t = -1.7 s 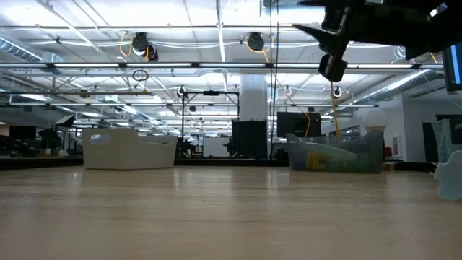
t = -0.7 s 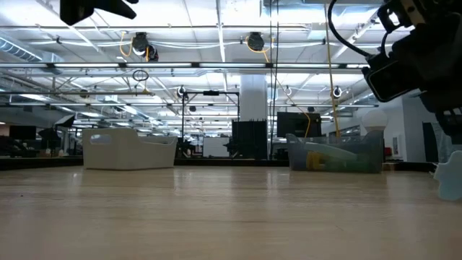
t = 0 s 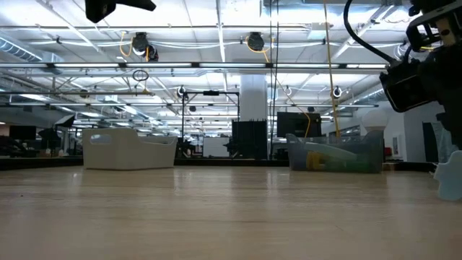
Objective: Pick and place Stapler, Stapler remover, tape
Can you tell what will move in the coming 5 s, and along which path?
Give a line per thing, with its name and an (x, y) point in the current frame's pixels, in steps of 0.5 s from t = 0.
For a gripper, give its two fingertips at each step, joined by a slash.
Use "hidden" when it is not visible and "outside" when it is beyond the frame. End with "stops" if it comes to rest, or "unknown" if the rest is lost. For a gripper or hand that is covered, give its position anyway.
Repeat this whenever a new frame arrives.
light blue tape dispenser: (454, 176) (454, 175) (455, 169) (402, 66) hidden hidden hidden hidden hidden (264, 1) (264, 2)
robot's left gripper: (157, 8)/outside (180, 36)/(184, 26) (188, 35)/(192, 25) (193, 28)/(197, 17) outside outside outside outside outside outside outside
robot's right gripper: (454, 120)/outside outside (456, 161)/(458, 168) (413, 104)/(413, 104) (292, 1)/(292, 1) outside outside outside outside outside (270, 1)/(270, 1)

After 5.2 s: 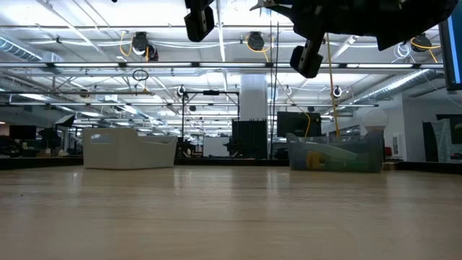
light blue tape dispenser: (263, 2) (263, 5) (258, 7) (169, 9) (115, 10) hidden hidden hidden hidden hidden hidden
robot's left gripper: outside outside outside (195, 21)/(195, 21) outside outside outside outside outside outside outside
robot's right gripper: (267, 6)/(267, 6) (265, 11)/(265, 11) (268, 6)/(267, 17) outside/(268, 19) (272, 3)/(269, 23) (267, 13)/(264, 31) stops

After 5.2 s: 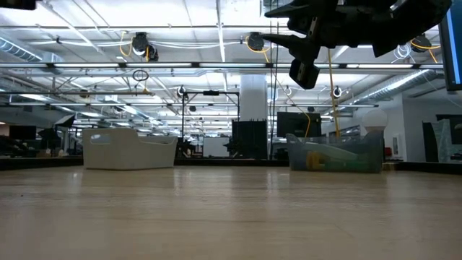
robot's left gripper: outside outside outside (128, 21)/(124, 10) (101, 38)/(96, 28) (104, 52)/(99, 42) (109, 63)/(103, 54) (110, 73)/(105, 66) stops
robot's right gripper: (267, 17)/(264, 34) outside (330, 14)/(326, 26) (353, 28)/(349, 38) (364, 57)/(360, 67) (377, 44)/(370, 54) (374, 61)/(368, 70) (369, 72)/(363, 80) (371, 73)/(365, 80) (369, 59)/(362, 67) (369, 58)/(362, 66)

